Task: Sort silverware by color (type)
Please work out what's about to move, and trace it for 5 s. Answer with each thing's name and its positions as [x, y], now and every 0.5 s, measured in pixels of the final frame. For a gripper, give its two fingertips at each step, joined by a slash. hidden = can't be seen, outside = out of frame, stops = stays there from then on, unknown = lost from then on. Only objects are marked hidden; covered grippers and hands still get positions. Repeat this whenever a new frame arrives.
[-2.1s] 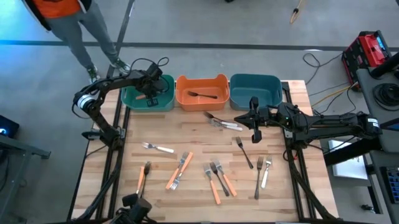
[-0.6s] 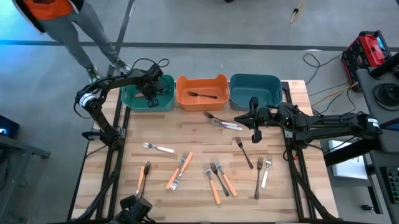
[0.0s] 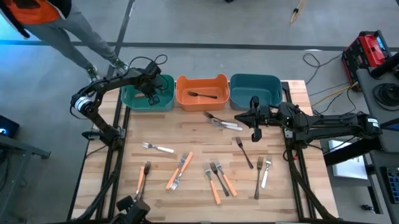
robot's left gripper: [152, 93]/[152, 93] [156, 90]/[156, 90] [166, 99]/[166, 99] [166, 103]/[166, 103] [172, 109]/[172, 109] stops
robot's right gripper: [234, 117]/[234, 117] [234, 114]/[234, 114] [226, 114]/[226, 114] [222, 115]/[222, 115] [225, 129]/[225, 129] [236, 142]/[236, 142] [248, 152]/[248, 152] [245, 152]/[246, 152] [243, 151]/[247, 149] [241, 154]/[246, 151] [243, 154]/[243, 153]

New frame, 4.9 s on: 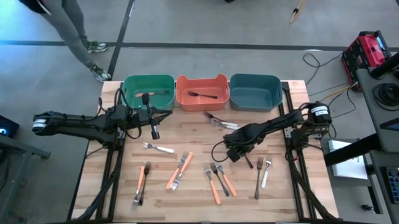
black fork: [244, 152] [235, 148] [217, 125] [198, 93] [187, 82] [188, 78] [189, 74] [195, 80] [199, 87] [201, 89] [202, 90]
robot's left gripper: [173, 112]/[173, 112] [173, 112]/[173, 112] [172, 108]/[172, 108] [170, 103]/[170, 103] [166, 97]/[166, 97] [153, 78]/[153, 78] [141, 72]/[141, 72] [134, 71]/[134, 71] [127, 68]/[127, 68] stops
robot's right gripper: [243, 154]/[244, 153] [237, 151]/[237, 151] [213, 124]/[213, 124] [196, 93]/[196, 93] [185, 80]/[185, 80] [187, 74]/[187, 74] [187, 71]/[187, 71] [192, 80]/[192, 80] [197, 87]/[197, 87] [200, 89]/[200, 89] [202, 90]/[202, 90]

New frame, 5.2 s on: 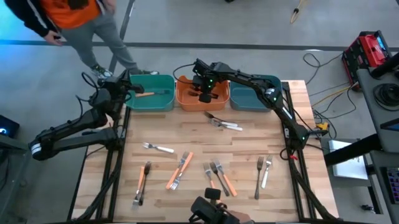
robot's left gripper: [128, 69]/[128, 69] [128, 69]/[128, 69] [128, 69]/[128, 69] [128, 70]/[128, 70] [139, 72]/[139, 72] [153, 73]/[153, 73] [153, 73]/[153, 73] [153, 73]/[153, 73] [156, 79]/[156, 79] [157, 115]/[157, 115] [159, 125]/[159, 125]
robot's right gripper: [203, 91]/[203, 91] [203, 92]/[203, 92] [203, 92]/[203, 92] [203, 92]/[203, 92] [201, 86]/[201, 86] [199, 85]/[199, 85] [201, 90]/[201, 90] [201, 91]/[201, 90] [199, 86]/[200, 85] [201, 71]/[202, 70] [205, 66]/[205, 65]

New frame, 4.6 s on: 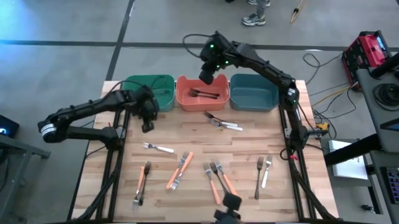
white-handled fork: [158, 148] [158, 148] [158, 148] [158, 148] [158, 148] [158, 148] [160, 146] [163, 139] [166, 133] [176, 106] [187, 75]
robot's left gripper: [156, 120]/[156, 120] [159, 129]/[159, 129] [161, 142]/[161, 142] [162, 145]/[161, 146] [162, 142]/[161, 148] [164, 143]/[164, 149] [165, 146]/[165, 151] [165, 147]/[165, 148] [169, 137]/[169, 138] [180, 85]/[181, 86] [192, 66]/[193, 67]
robot's right gripper: [202, 69]/[203, 67] [205, 66]/[205, 65] [206, 66]/[206, 64] [208, 69]/[208, 67] [209, 69]/[210, 67] [210, 69]/[210, 67] [212, 68]/[212, 67] [213, 67]/[214, 66] [218, 62]/[219, 60] [212, 62]/[212, 61] [203, 60]/[203, 58]

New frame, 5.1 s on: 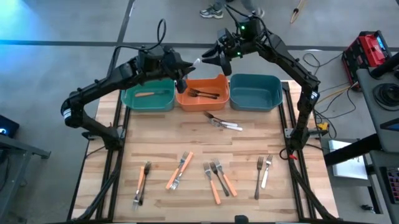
white-handled fork: [190, 69] [189, 66] [188, 64] [187, 61] [186, 61] [207, 59] [232, 60] [244, 73] [247, 86] [247, 90] [248, 91]
robot's left gripper: [193, 66]/[194, 67] [190, 57]/[191, 58] [192, 57]/[193, 58] [192, 57]/[193, 58] [190, 55]/[192, 56] [184, 50]/[189, 56] [158, 39]/[164, 45] [153, 41]/[158, 46] stops
robot's right gripper: [204, 62]/[203, 58] [196, 60]/[199, 53] [191, 54]/[195, 49] [190, 51]/[191, 49] [191, 50]/[191, 50] [205, 45]/[205, 45] [231, 46]/[231, 46] [244, 60]/[245, 60] [248, 77]/[248, 77] [249, 80]/[249, 80] [250, 81]/[250, 81]

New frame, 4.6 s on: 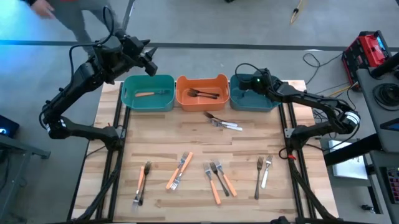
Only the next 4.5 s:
white-handled fork: [247, 91] [248, 91] [248, 92] [249, 93] [249, 95] [250, 95] [250, 96] [253, 100] [256, 102] [256, 102]
robot's left gripper: [150, 41]/[156, 47] [150, 42]/[156, 48] [150, 44]/[156, 50] [150, 45]/[156, 51] [150, 45]/[156, 51] [150, 45]/[156, 51] [150, 45]/[156, 51] [150, 45]/[156, 51] [150, 47]/[156, 52] [152, 88]/[157, 91]
robot's right gripper: [249, 80]/[249, 80] [250, 81]/[250, 81] [251, 82]/[251, 82] [251, 82]/[252, 82] [251, 84]/[255, 85] [251, 86]/[257, 87] [254, 87]/[260, 88] [256, 86]/[264, 86] [247, 78]/[254, 79] [240, 60]/[247, 59]

